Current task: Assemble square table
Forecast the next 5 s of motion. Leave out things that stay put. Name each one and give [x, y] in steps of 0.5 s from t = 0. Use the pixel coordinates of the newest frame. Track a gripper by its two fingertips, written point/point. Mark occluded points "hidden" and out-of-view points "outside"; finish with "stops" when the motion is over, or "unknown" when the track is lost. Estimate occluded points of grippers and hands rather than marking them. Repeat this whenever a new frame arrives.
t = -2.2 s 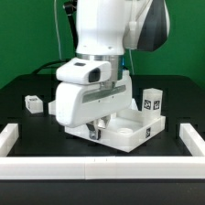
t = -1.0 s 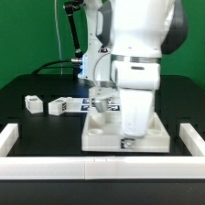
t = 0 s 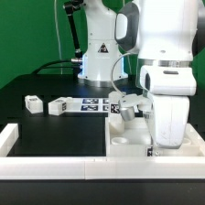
white square tabletop: [152, 139] [149, 140] [147, 140] stops
gripper: [157, 157]/[156, 155] [153, 160]/[150, 152] [150, 163]/[146, 147] [150, 163]/[146, 147] [135, 104]/[135, 94] [109, 95]/[122, 88] [60, 91]/[85, 86] [51, 86]/[82, 85] [35, 96]/[63, 96] [38, 99]/[64, 100] [37, 99]/[59, 100]

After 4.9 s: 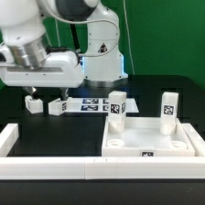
white table leg: [60, 106] [60, 106] [60, 106] [60, 106] [61, 106] [65, 96] [70, 79] [79, 69] [97, 60] [112, 57] [147, 67]
gripper: [37, 98]/[60, 99] [43, 98]/[65, 99] [47, 99]/[69, 101] [52, 101]/[72, 104] [55, 102]/[68, 103] [57, 102]/[66, 103] [62, 84]/[72, 85] [67, 73]/[77, 72] [91, 51]/[105, 50] [103, 51]/[118, 49] [170, 67]/[187, 67]

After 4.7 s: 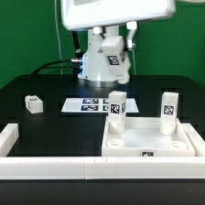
white table leg: [117, 59] [168, 73] [177, 97] [174, 98] [170, 111] [176, 116] [179, 118] [181, 120] [183, 122] [183, 125] [183, 127]
gripper: [115, 53]/[130, 51] [171, 68]/[188, 68] [172, 89]/[189, 90] [170, 93]/[187, 94] [164, 102]/[182, 102] [168, 109]/[185, 109] [179, 111]/[195, 112] [178, 111]/[194, 112] [174, 113]/[190, 114] [175, 117]/[191, 119] [166, 117]/[200, 119]

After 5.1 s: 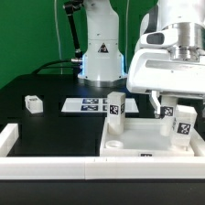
white square tabletop: [146, 141] [146, 141] [146, 141] [146, 141] [146, 141] [146, 141] [146, 142] [151, 145] stops
white table leg: [183, 128] [182, 128] [181, 128] [181, 128] [180, 128] [177, 128] [178, 128] [185, 129] [187, 130] [188, 130] [188, 130]
gripper: [166, 116]/[201, 120] [162, 114]/[198, 118] [156, 94]/[197, 93] [156, 99]/[196, 98] [156, 117]/[195, 117] [162, 119]/[187, 119] [171, 118]/[187, 120] [175, 119]/[184, 122] [179, 118]/[187, 122] [171, 119]/[202, 125] [171, 122]/outside

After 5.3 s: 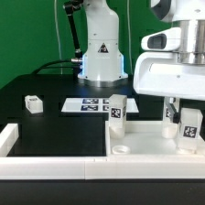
white table leg: [190, 131] [184, 131] [185, 131] [187, 131] [187, 131] [189, 131] [189, 132] [190, 132] [187, 132] stops
gripper: [179, 123]/[202, 126] [183, 122]/[195, 127] [189, 123]/[193, 128] [182, 122]/outside [175, 122]/outside [181, 123]/[203, 127] [181, 122]/[195, 127] [190, 123]/[191, 129] [186, 123]/[203, 133] [174, 124]/outside [177, 125]/outside

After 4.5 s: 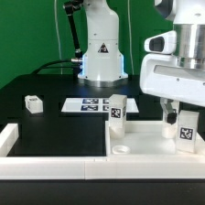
gripper: [174, 124]/outside [177, 125]/outside [179, 125]/[190, 131] [181, 126]/[179, 131] [181, 124]/[202, 135] [170, 126]/outside [179, 129]/[195, 132] [178, 126]/[186, 132] [185, 127]/[183, 133] [185, 125]/[197, 136] [175, 127]/outside

